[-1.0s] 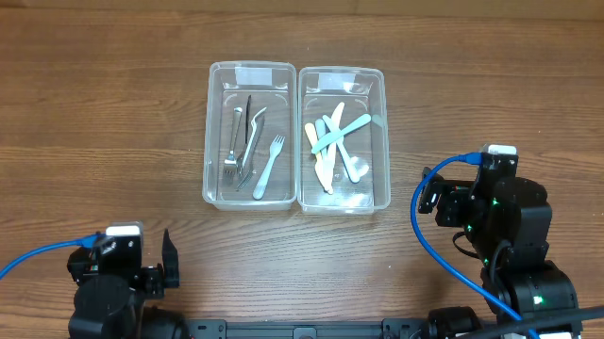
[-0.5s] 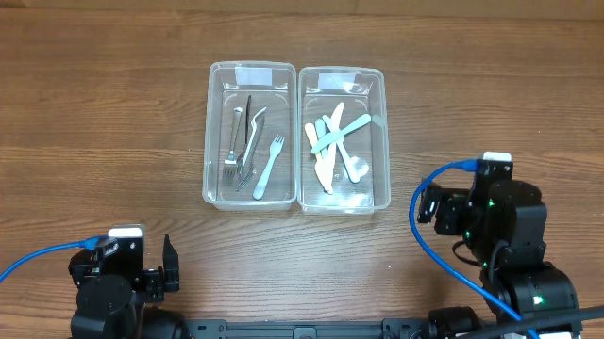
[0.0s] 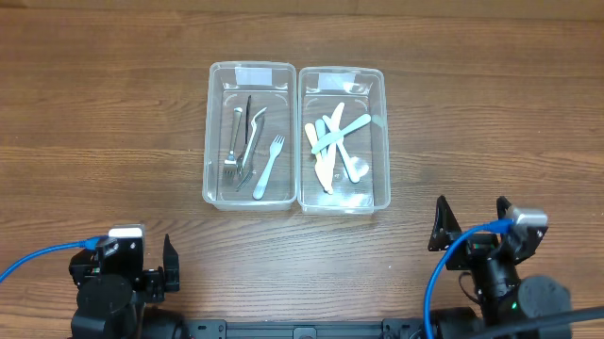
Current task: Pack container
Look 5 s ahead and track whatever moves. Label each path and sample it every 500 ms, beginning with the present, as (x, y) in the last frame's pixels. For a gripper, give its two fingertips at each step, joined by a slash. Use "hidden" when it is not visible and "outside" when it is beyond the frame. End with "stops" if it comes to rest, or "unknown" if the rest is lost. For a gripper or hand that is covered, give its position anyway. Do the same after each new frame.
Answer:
robot's left gripper: (104, 240)/(166, 238) (105, 240)/(166, 238) (105, 240)/(166, 238) (105, 240)/(166, 238) (105, 240)/(166, 238) (117, 201)/(176, 199) (141, 176)/(198, 183) (156, 183)/(208, 193) stops
robot's right gripper: (441, 197)/(496, 198) (431, 178)/(483, 176) (417, 186)/(464, 186) stops

